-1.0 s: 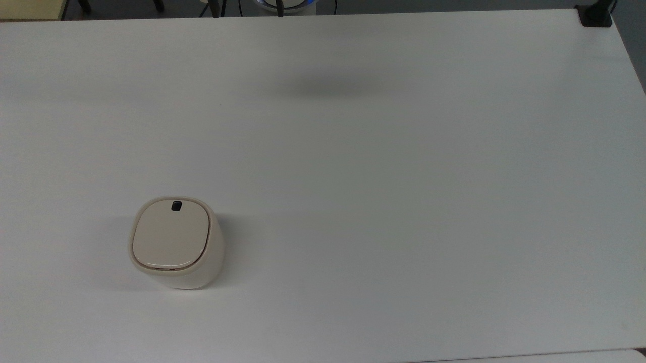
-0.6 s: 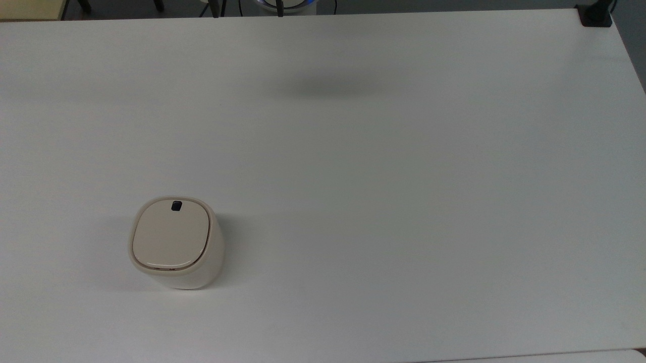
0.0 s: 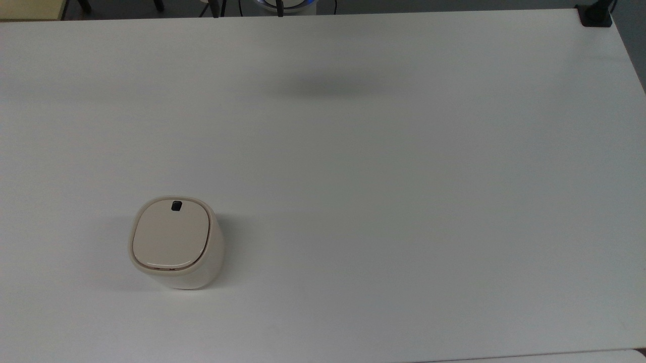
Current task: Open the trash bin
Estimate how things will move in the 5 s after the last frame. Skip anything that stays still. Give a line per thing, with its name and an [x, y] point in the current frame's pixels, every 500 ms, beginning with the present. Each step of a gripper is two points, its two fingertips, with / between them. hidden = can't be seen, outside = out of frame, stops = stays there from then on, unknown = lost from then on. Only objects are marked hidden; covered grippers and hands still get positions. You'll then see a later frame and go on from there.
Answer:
beige trash bin lid: [171, 234] [171, 234] [171, 234] [171, 234] [171, 234] [171, 234] [171, 234] [170, 236] [154, 256] [155, 249] [155, 249]
gripper: [220, 17]/[278, 16] [217, 17]/[276, 17] [166, 53]/[229, 58] [149, 111]/[200, 123] [168, 172]/[179, 177] [173, 198]/[175, 199] [166, 208]/[169, 209] [168, 210]/[171, 212] [144, 187]/[148, 189] [138, 116]/[165, 132] [154, 56]/[201, 84]

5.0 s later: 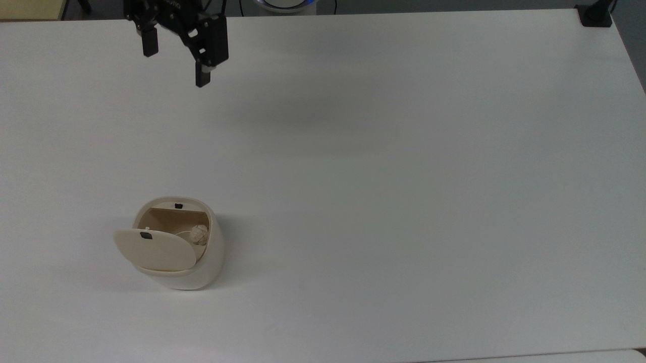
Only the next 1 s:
gripper: [154, 57]/[201, 84] [175, 29]/[230, 45] [188, 32]/[246, 38]

